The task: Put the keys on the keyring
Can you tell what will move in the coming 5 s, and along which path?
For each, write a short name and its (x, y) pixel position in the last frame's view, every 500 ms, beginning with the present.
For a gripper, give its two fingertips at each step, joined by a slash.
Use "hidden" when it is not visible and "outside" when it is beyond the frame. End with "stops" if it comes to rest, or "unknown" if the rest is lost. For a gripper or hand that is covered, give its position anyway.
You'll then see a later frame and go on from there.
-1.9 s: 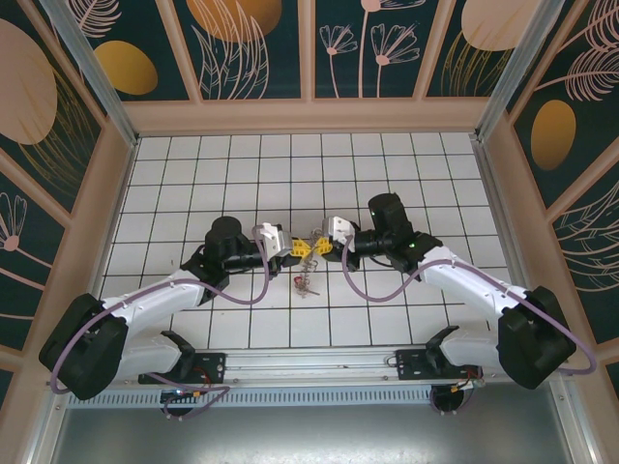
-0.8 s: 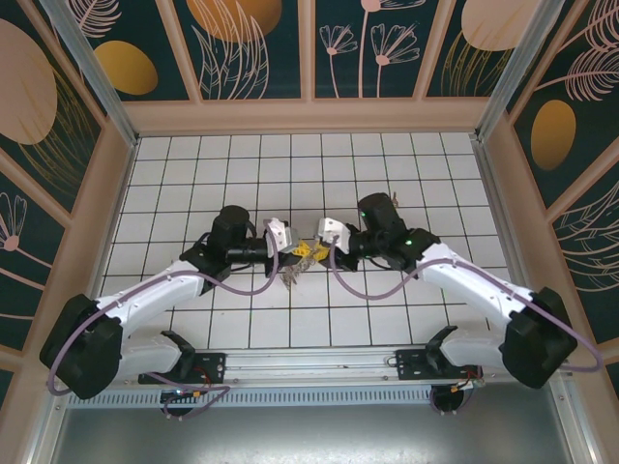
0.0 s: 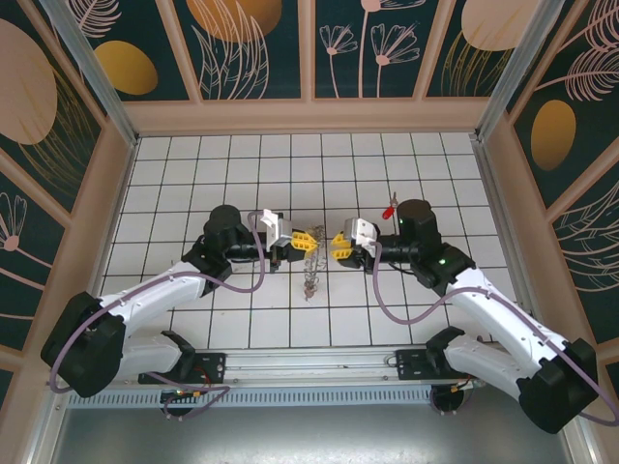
key with red tag: (309, 293) (312, 295) (323, 304) (319, 300) (321, 289) (317, 298) (322, 287) (316, 288) (320, 287) (324, 285) (318, 292)
key with yellow tag: (309, 256) (311, 251) (322, 267) (322, 273) (320, 261) (318, 248) (327, 247) (322, 263) (326, 258) (330, 253) (311, 256)
robot's right gripper: (330, 252)/(331, 245) (321, 250)/(322, 242) (320, 245)/(321, 245) (319, 248)/(319, 248) (328, 247)/(330, 238) (325, 245)/(325, 239) (322, 242)/(322, 236) (323, 239)/(323, 239) (320, 250)/(321, 244) (325, 245)/(325, 236) (323, 241)/(323, 239)

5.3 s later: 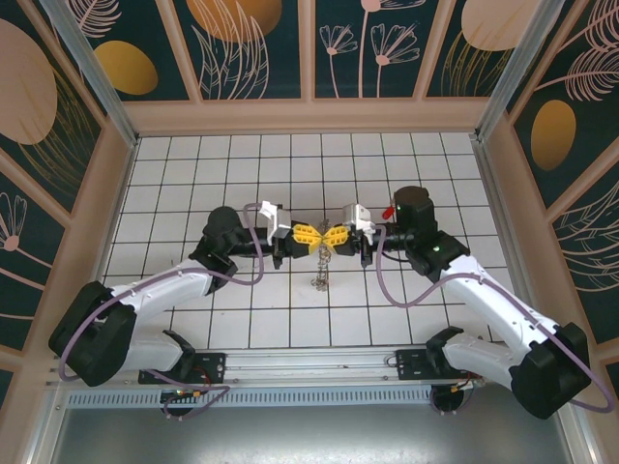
large metal keyring with small rings: (323, 255) (324, 259) (317, 261) (309, 253) (314, 255) (309, 249) (303, 243) stops
key with red tag: (321, 285) (327, 291) (315, 298) (317, 280) (325, 283) (319, 275) (312, 267) (316, 275) (320, 282) (317, 279) (315, 277)
key with yellow tag: (314, 246) (324, 257) (316, 272) (305, 262) (315, 257) (307, 252) (298, 247) (299, 253) (301, 259) (299, 257) (297, 255)
robot's left gripper: (321, 238)/(321, 241) (320, 244)/(320, 245) (316, 242)/(316, 243) (309, 243)/(309, 244) (309, 242)/(310, 243) (309, 236)/(309, 237) (304, 228)/(304, 229) (296, 226)/(296, 227) stops
robot's right gripper: (323, 241)/(323, 241) (323, 246)/(323, 246) (327, 250)/(328, 236) (343, 237)/(350, 217) (380, 204)/(400, 193) (414, 190)/(430, 194) (398, 200)/(406, 205) (393, 200)/(401, 207) (394, 202)/(399, 207) stops

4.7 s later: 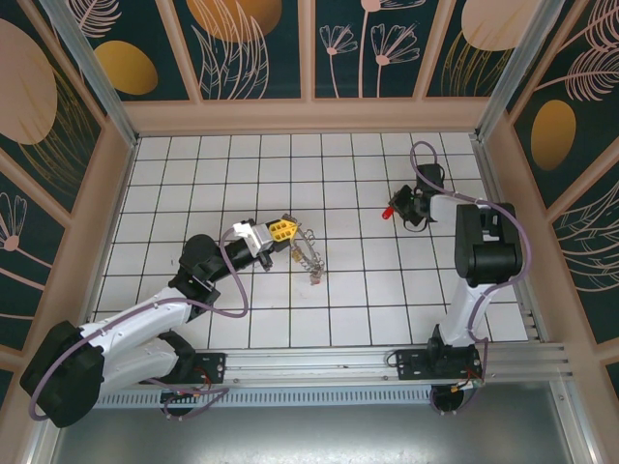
key with red tag: (391, 207) (390, 206) (390, 206) (391, 205) (361, 212) (332, 220) (318, 227) (312, 227) stops
robot's right gripper: (393, 204)/(396, 208) (395, 206)/(395, 206) (395, 204)/(400, 208) (397, 203)/(397, 203) (362, 186)/(362, 186) (333, 214)/(333, 214) (320, 226)/(320, 225) (313, 223)/(313, 223) (311, 225)/(311, 224) (312, 230)/(312, 230) (313, 231)/(313, 231)

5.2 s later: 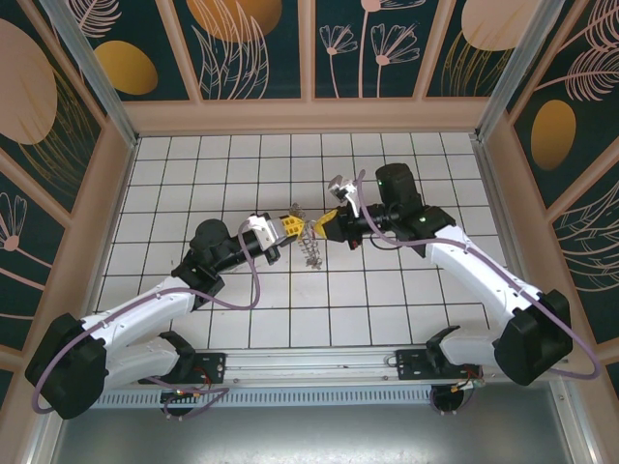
key with red tag: (314, 264) (322, 272) (317, 268) (318, 269) (319, 277) (313, 274) stops
robot's right gripper: (315, 228)/(316, 228) (318, 226)/(318, 226) (318, 226)/(318, 225) (319, 225)/(319, 225) (318, 227)/(318, 227) (317, 227)/(317, 227) (318, 227)/(318, 227) (320, 228)/(320, 228) (320, 228)/(321, 228) (337, 214)/(337, 214) (337, 230)/(341, 222)

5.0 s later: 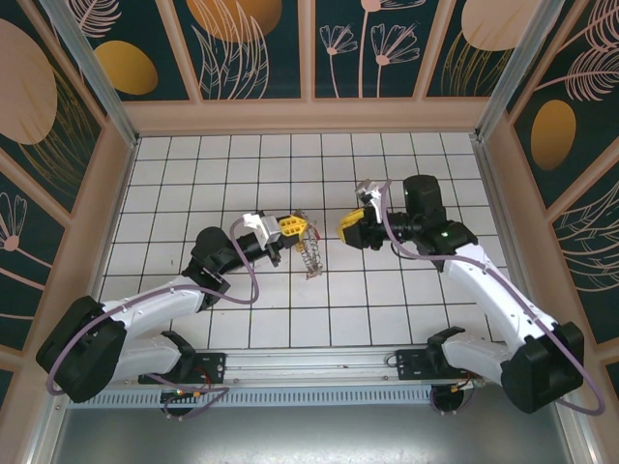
large metal keyring with small rings: (309, 242) (312, 249) (315, 249) stops
key with red tag: (313, 274) (318, 281) (322, 279) (318, 280) stops
key with yellow tag: (300, 246) (305, 254) (307, 253) (307, 252) (311, 253) stops
key with red tag: (314, 232) (315, 237) (318, 239) (318, 238) (319, 239) stops
robot's left gripper: (306, 223)/(306, 224) (309, 229)/(309, 229) (312, 229)/(313, 230) (313, 229)/(313, 230) stops
robot's right gripper: (337, 230)/(342, 223) (329, 238)/(331, 223) (324, 233)/(325, 218) (320, 233)/(320, 231) (322, 236)/(322, 235) (324, 241)/(323, 232) (328, 242)/(327, 231) (326, 242)/(326, 231) (324, 237)/(324, 237) stops

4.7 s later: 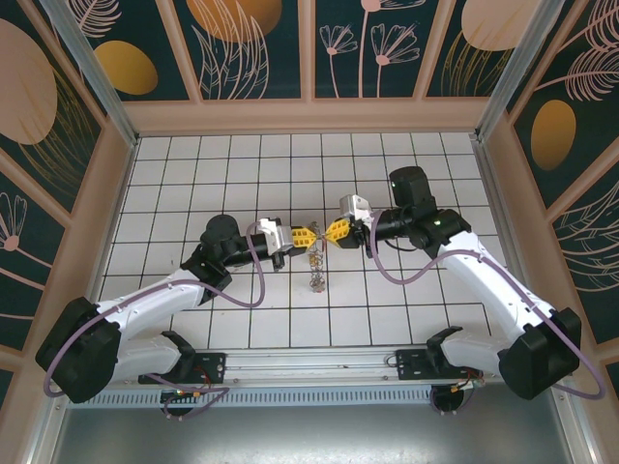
robot's right gripper: (327, 237)/(327, 237) (326, 236)/(326, 236) (328, 233)/(328, 233) (328, 231)/(328, 231) (326, 236)/(326, 236) (326, 239)/(326, 239) (332, 239)/(332, 231) (324, 236)/(324, 225) (319, 241)/(318, 229) (319, 240)/(318, 232) (319, 238)/(319, 237)

